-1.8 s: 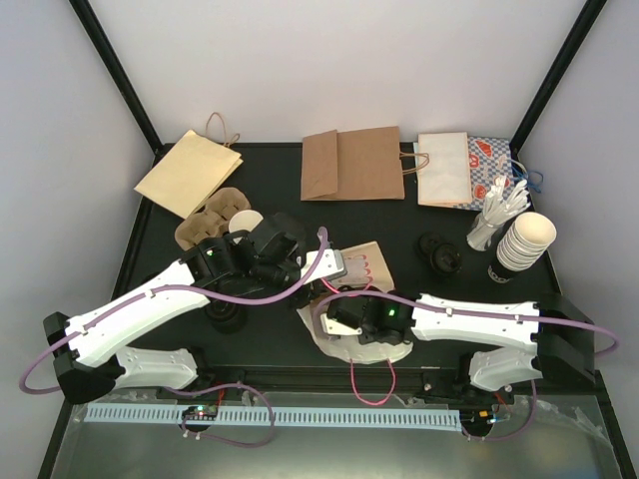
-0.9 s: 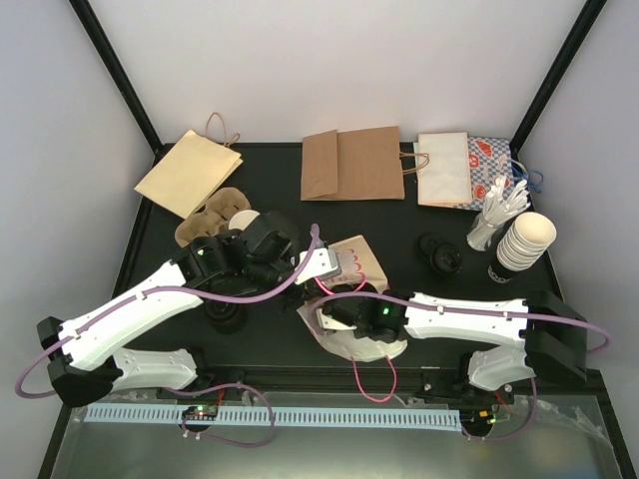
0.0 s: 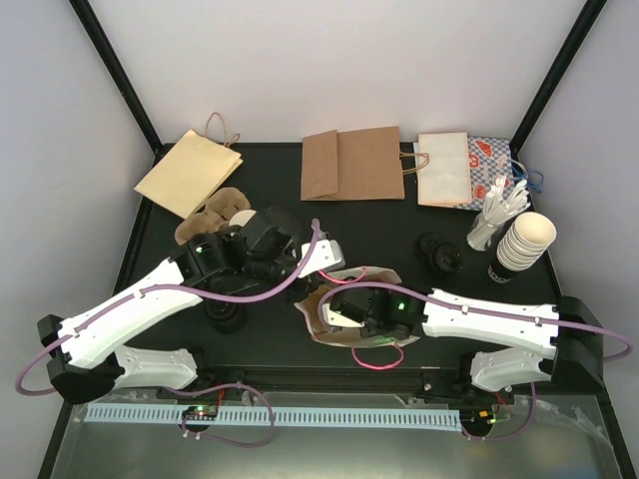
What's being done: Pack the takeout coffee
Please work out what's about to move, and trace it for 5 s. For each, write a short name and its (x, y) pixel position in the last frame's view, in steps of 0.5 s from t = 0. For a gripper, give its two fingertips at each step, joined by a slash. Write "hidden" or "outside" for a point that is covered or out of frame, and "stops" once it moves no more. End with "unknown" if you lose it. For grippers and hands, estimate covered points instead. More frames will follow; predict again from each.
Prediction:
paper bag with pink handles: (354, 304) (345, 297) (344, 309) (343, 319) (342, 325) (341, 324) (341, 321) (341, 317) (342, 315) (342, 314) (342, 308)
robot's left gripper: (329, 279)/(329, 279) (321, 250)/(321, 250) (323, 254)/(323, 254) (325, 268)/(325, 268) (327, 277)/(327, 277) (326, 284)/(326, 284) (324, 284)/(324, 284) (325, 284)/(325, 284) (331, 270)/(331, 270) (325, 277)/(325, 277) (323, 267)/(323, 267)
robot's right gripper: (361, 303)/(361, 303) (351, 298)/(351, 298) (350, 315)/(350, 315) (349, 325)/(349, 325) (344, 333)/(344, 333) (346, 321)/(346, 321) (345, 314)/(345, 314) (342, 308)/(342, 308) (341, 308)/(341, 308) (352, 298)/(352, 298) (355, 290)/(355, 290)

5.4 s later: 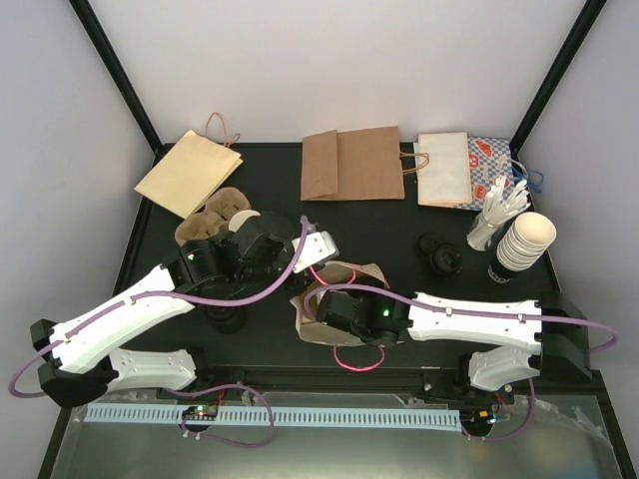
paper bag with pink handles: (342, 303) (350, 308) (350, 311) (350, 312) (351, 312) (352, 309) (350, 305) (353, 296) (352, 290) (356, 301) (358, 309)
brown pulp cup carrier: (339, 298) (342, 298) (342, 299) (342, 299) (343, 299) (344, 299) (345, 295) (349, 287) (349, 283) (352, 289) (353, 295)
robot's left gripper: (322, 265)/(322, 265) (329, 274)/(329, 274) (331, 277)/(331, 277) (332, 280)/(332, 280) (332, 281)/(332, 281) (331, 272)/(331, 272) (334, 265)/(334, 265) (339, 255)/(339, 255) (336, 243)/(336, 243) (340, 250)/(340, 250) (343, 271)/(343, 271)
robot's right gripper: (361, 282)/(361, 282) (358, 290)/(358, 290) (355, 294)/(355, 294) (353, 295)/(353, 295) (353, 294)/(353, 294) (351, 293)/(351, 293) (349, 288)/(349, 287) (349, 288)/(349, 286) (346, 290)/(347, 288) (348, 310)/(348, 308) (343, 335)/(343, 332)

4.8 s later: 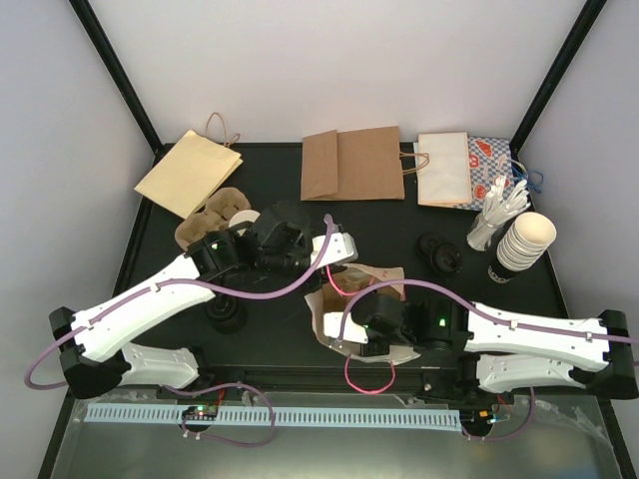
paper bag with pink handles: (359, 310) (356, 307) (352, 300) (352, 285) (354, 265) (352, 269) (352, 283) (352, 289) (351, 291) (337, 301) (335, 291)
brown pulp cup carrier: (353, 294) (351, 296) (347, 295) (344, 285) (343, 266) (341, 263) (343, 272) (342, 277) (340, 278) (332, 292) (329, 281)
robot's left gripper: (344, 267)/(344, 267) (342, 271)/(342, 271) (343, 267)/(343, 267) (331, 248)/(331, 248) (335, 232)/(335, 232) (331, 257)/(331, 258) (336, 277)/(336, 277) (336, 289)/(336, 290) (332, 272)/(333, 273) (328, 261)/(328, 261) (326, 246)/(326, 246)
robot's right gripper: (344, 327)/(344, 325) (343, 315)/(344, 312) (342, 293)/(343, 289) (363, 273)/(376, 252) (401, 233)/(430, 225) (390, 253)/(418, 244) (390, 262)/(417, 252) (387, 270)/(414, 256) (387, 274)/(411, 255) (377, 286)/(396, 262) (371, 290)/(392, 268)

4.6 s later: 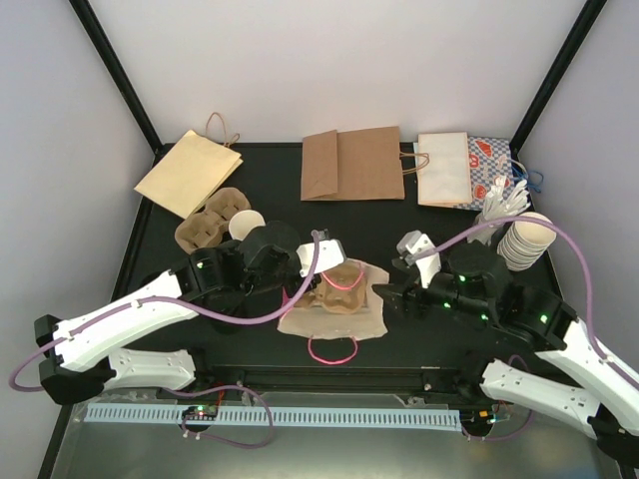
paper bag with pink handles: (335, 299) (335, 289) (335, 281) (333, 287) (333, 292) stops
brown pulp cup carrier: (330, 289) (329, 279) (327, 270) (327, 272) (330, 277) stops
robot's left gripper: (327, 257)/(327, 257) (327, 245)/(327, 245) (324, 244)/(324, 244) (325, 260)/(326, 261) (322, 275)/(322, 275) stops
robot's right gripper: (373, 287)/(393, 263) (371, 290)/(393, 269) (363, 303)/(388, 289) (354, 320)/(381, 307) (354, 328)/(383, 314) (361, 319)/(395, 301) (368, 308)/(399, 283) (349, 296)/(352, 291) (340, 307)/(340, 307) (340, 320)/(340, 320) (336, 324)/(336, 324)

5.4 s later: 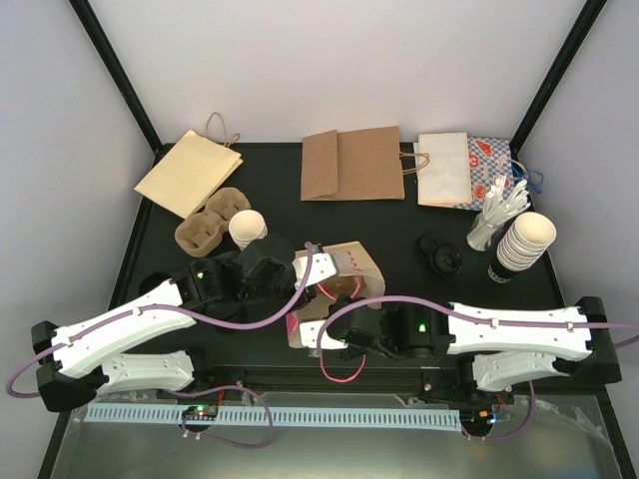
robot's right gripper: (326, 320)/(326, 320) (324, 306)/(324, 306) (333, 299)/(333, 299) (331, 300)/(331, 300) (327, 303)/(327, 303) (334, 303)/(334, 303) (327, 291)/(327, 291) (325, 290)/(325, 290) (334, 289)/(334, 289) (341, 289)/(341, 289) (340, 291)/(340, 291)

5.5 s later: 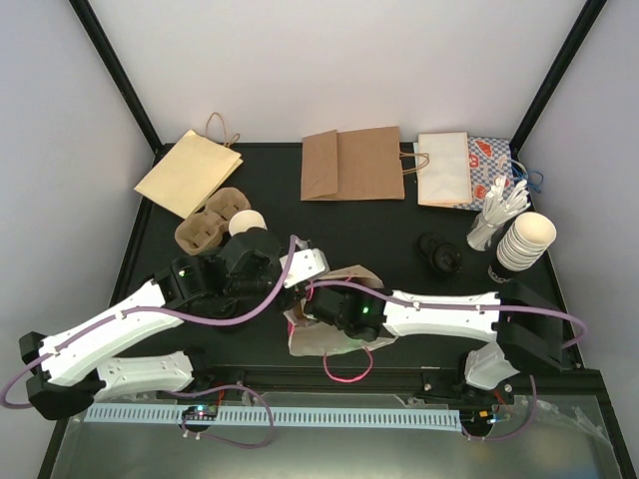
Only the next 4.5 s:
paper bag with pink handles: (337, 310) (339, 308) (340, 302) (340, 304) (340, 299) (340, 289) (339, 282) (337, 291) (335, 295) (334, 296)
robot's left gripper: (319, 281)/(319, 281) (329, 269)/(329, 269) (336, 249)/(336, 249) (332, 261)/(332, 261) (332, 261)/(332, 261) (336, 263)/(336, 263) (333, 241)/(333, 241) (330, 264)/(330, 264) (328, 281)/(328, 281) (327, 284)/(327, 284)
robot's right gripper: (341, 291)/(341, 291) (341, 297)/(341, 297) (344, 287)/(344, 287) (347, 294)/(347, 294) (352, 310)/(352, 310) (349, 308)/(349, 308) (342, 264)/(342, 264) (332, 286)/(332, 286) stops

